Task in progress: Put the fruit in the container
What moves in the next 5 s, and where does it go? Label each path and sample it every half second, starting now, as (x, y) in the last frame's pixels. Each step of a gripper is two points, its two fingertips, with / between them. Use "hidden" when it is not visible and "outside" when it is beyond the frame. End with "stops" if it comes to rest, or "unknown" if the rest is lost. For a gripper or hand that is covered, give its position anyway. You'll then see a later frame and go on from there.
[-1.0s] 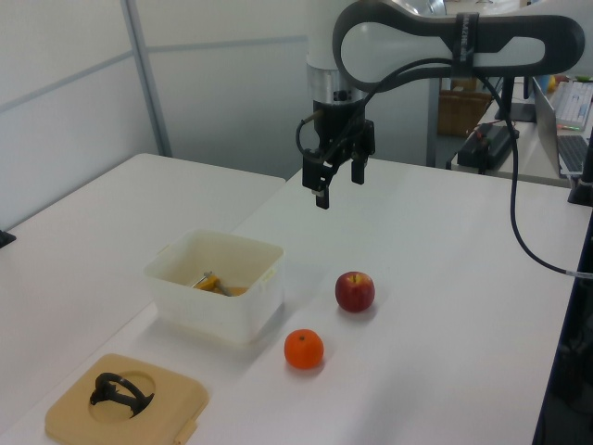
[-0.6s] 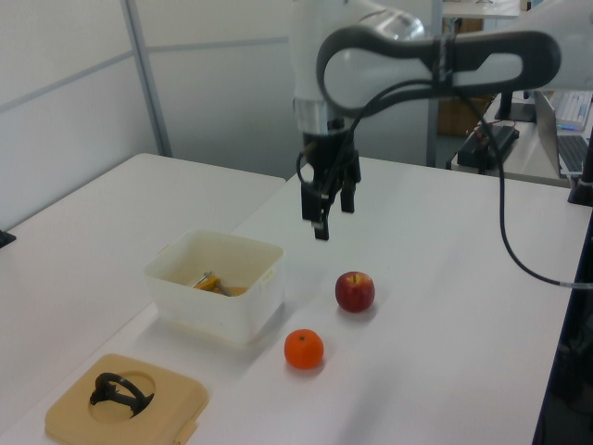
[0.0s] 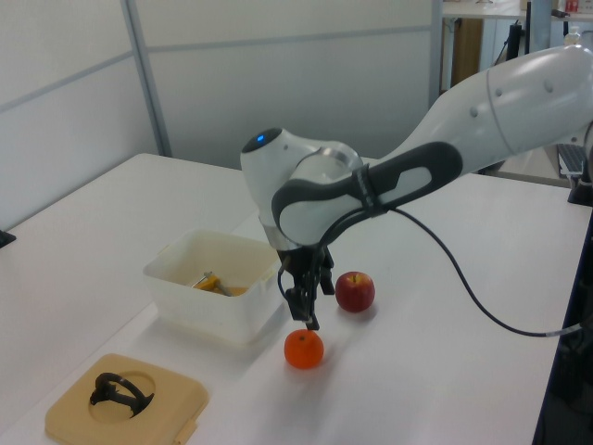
orange: (304, 349) (304, 349) (297, 346) (261, 268) (240, 253) (257, 278) (263, 279) stops
red apple: (355, 291) (355, 291) (355, 291) (355, 291) (355, 291) (355, 291) (355, 291) (356, 290) (359, 283) (343, 266) (291, 221)
gripper: (328, 295)/(313, 327) (314, 324)/(301, 358) (305, 334)/(294, 362) (271, 252)/(255, 276) (241, 241)/(216, 260) (276, 239)/(247, 263) (336, 245)/(320, 272) (355, 270)/(343, 299) (367, 267)/(359, 292) (354, 249)/(344, 273) (303, 199)/(283, 218)

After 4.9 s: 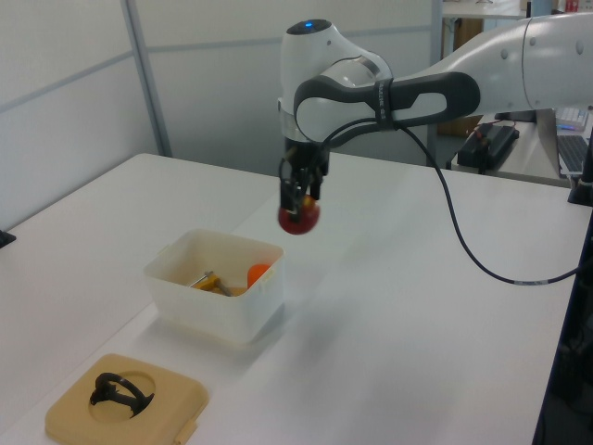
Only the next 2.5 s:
red apple: (298, 214) (249, 261) (210, 286) (208, 270) (215, 275) (212, 273)
gripper: (315, 200)/(297, 220) (240, 229)/(212, 244) (257, 226)/(223, 244) (327, 200)/(293, 225) (362, 188)/(331, 213) (356, 183)/(326, 205)

